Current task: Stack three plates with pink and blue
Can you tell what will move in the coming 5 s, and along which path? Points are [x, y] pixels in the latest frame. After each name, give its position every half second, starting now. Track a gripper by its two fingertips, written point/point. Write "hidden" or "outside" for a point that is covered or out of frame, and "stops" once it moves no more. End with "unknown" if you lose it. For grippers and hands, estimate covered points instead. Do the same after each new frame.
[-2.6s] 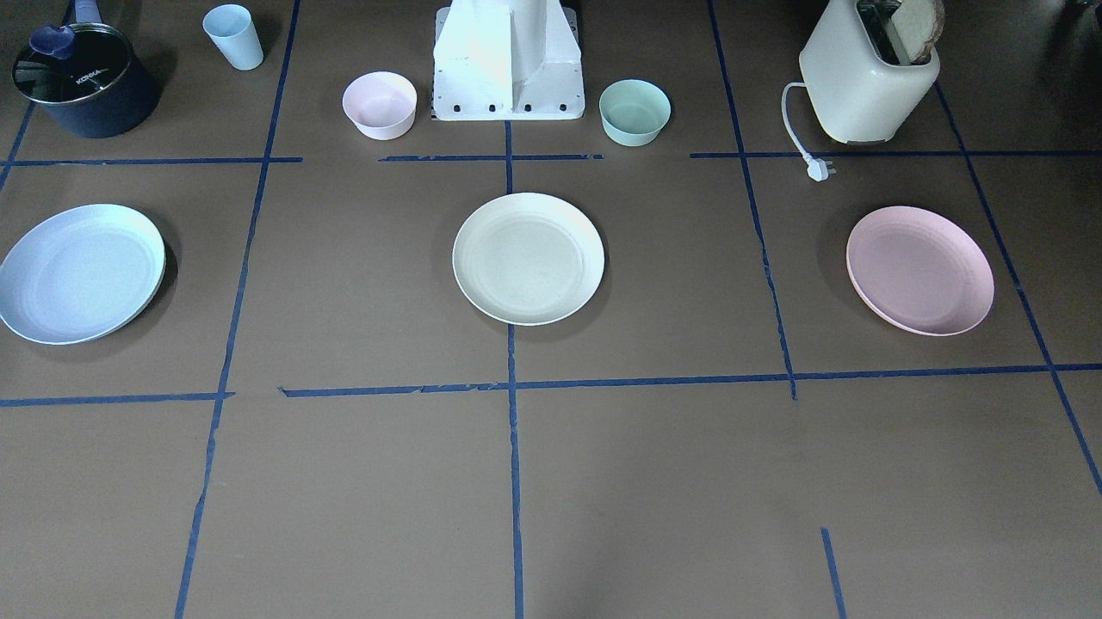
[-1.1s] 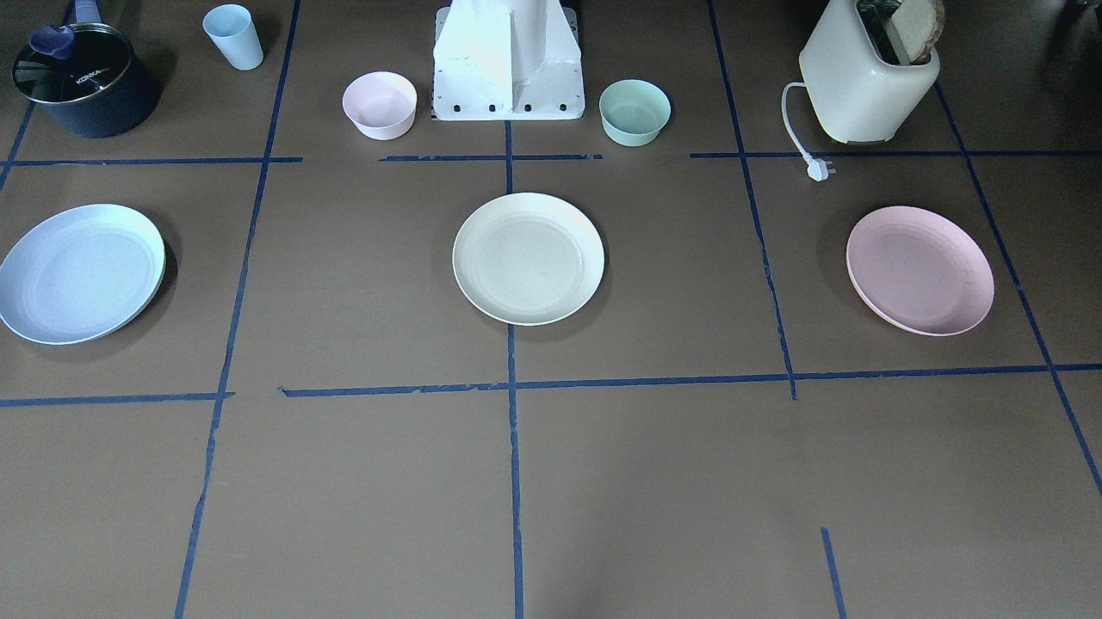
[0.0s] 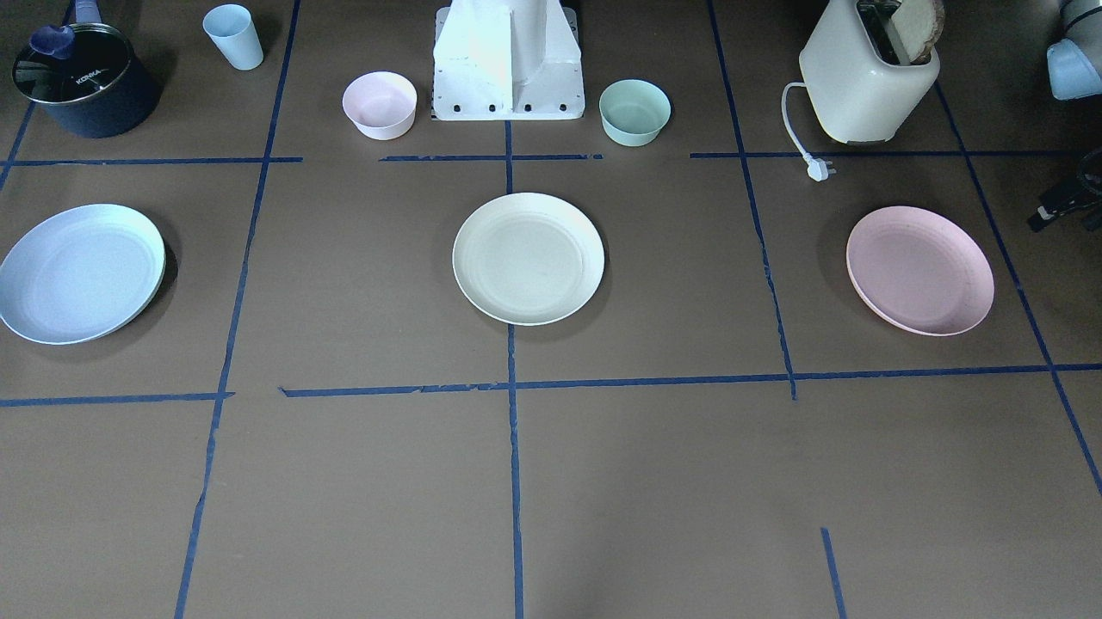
pink plate: [920, 270] [920, 270] [920, 270] [920, 270] [919, 269] [918, 234] [901, 236] [798, 235] [668, 232] [538, 229] [529, 239]
robot's left gripper: [1086, 226]/[1035, 226] [1050, 237]/[1004, 238] [1019, 245]/[972, 248] [993, 246]/[948, 249] [971, 249]/[955, 250] [975, 221]/[973, 221] [977, 210]/[975, 210] [836, 227]/[834, 227] [652, 215]/[649, 216] [598, 200]/[596, 201] [596, 200]/[593, 201]

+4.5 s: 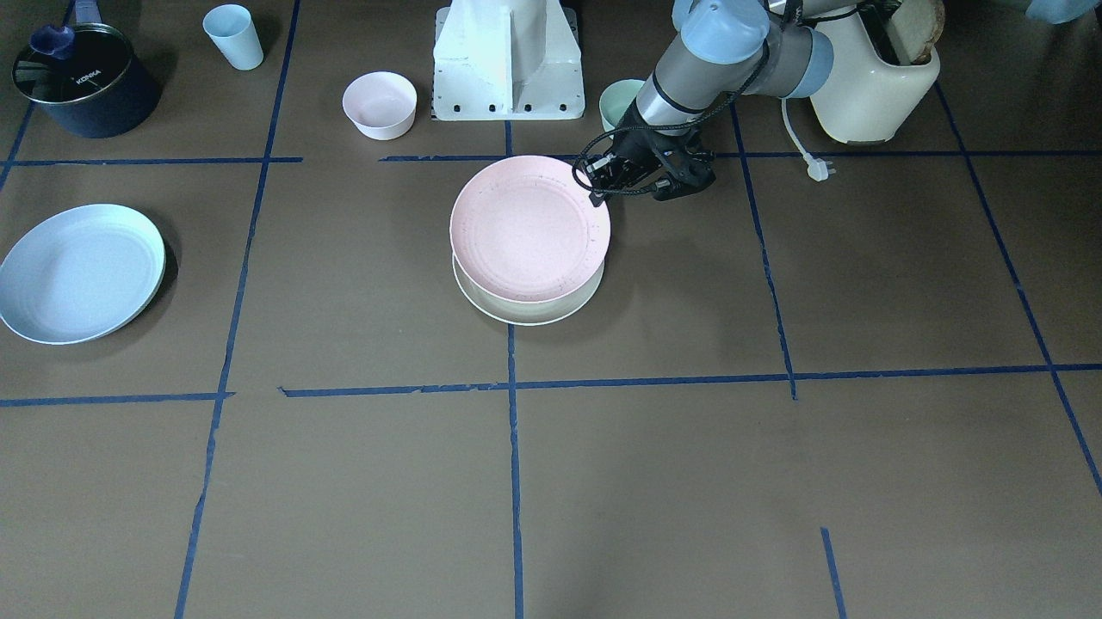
pink plate: [529, 229] [529, 240] [529, 251] stops
light blue plate: [81, 273] [81, 273] [81, 273] [81, 273] [81, 273] [81, 273] [90, 272] [112, 277] [148, 287] [184, 297] [364, 265]
robot's left gripper: [598, 200]/[596, 201] [596, 200]/[593, 201] [618, 196]/[581, 204] [644, 175]/[596, 187] [653, 171]/[604, 182] [658, 171]/[609, 183] [663, 174]/[614, 186] [719, 190]/[668, 198] [846, 208]/[789, 208] [943, 221]/[881, 216] [1021, 238]/[956, 227]
robot's right gripper: outside outside outside [29, 284]/outside [44, 269]/outside [46, 268]/[4, 272] [33, 270]/[29, 271] [28, 261]/[25, 262] [34, 267]/[32, 267] [105, 286]/[102, 286] [289, 255]/[286, 255]

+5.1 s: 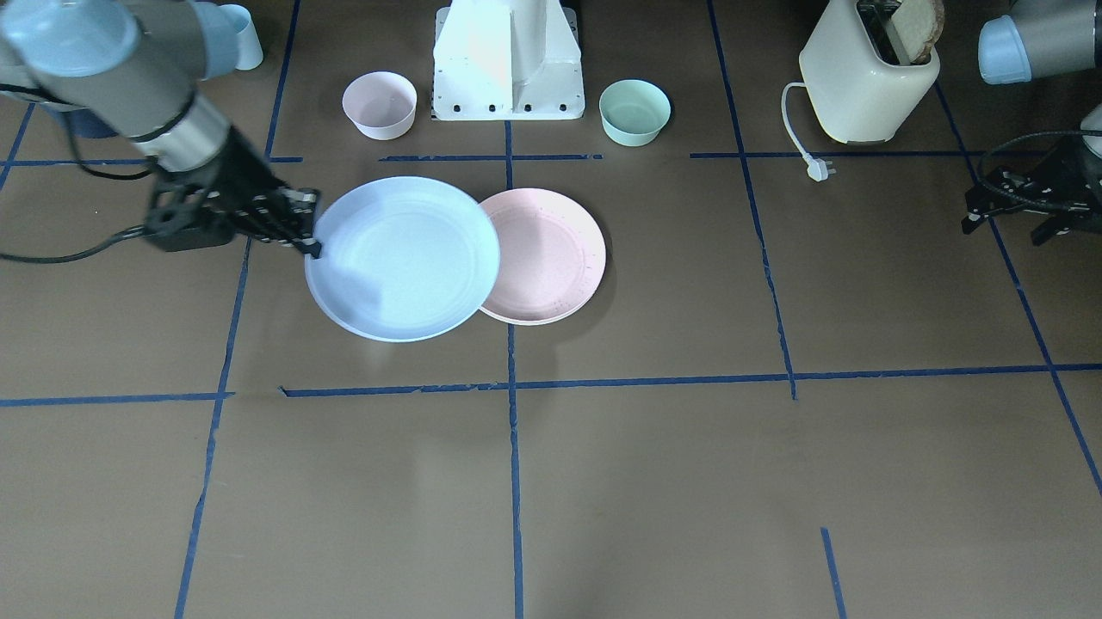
light blue plate: [403, 258] [488, 240] [510, 243] [522, 250] stops
robot's left gripper: [1030, 240]/[965, 229] [1066, 240]/[999, 229] [1091, 238]/[1024, 227] [1092, 237]/[1025, 227] [1099, 234]/[1033, 225] outside/[1082, 205] outside outside stops
robot's right gripper: [322, 249]/[319, 249] [418, 230]/[415, 231] [449, 229]/[447, 230] [463, 226]/[450, 228] [452, 236]/[397, 241] [272, 270]/[199, 283] [35, 293]/outside outside outside outside outside

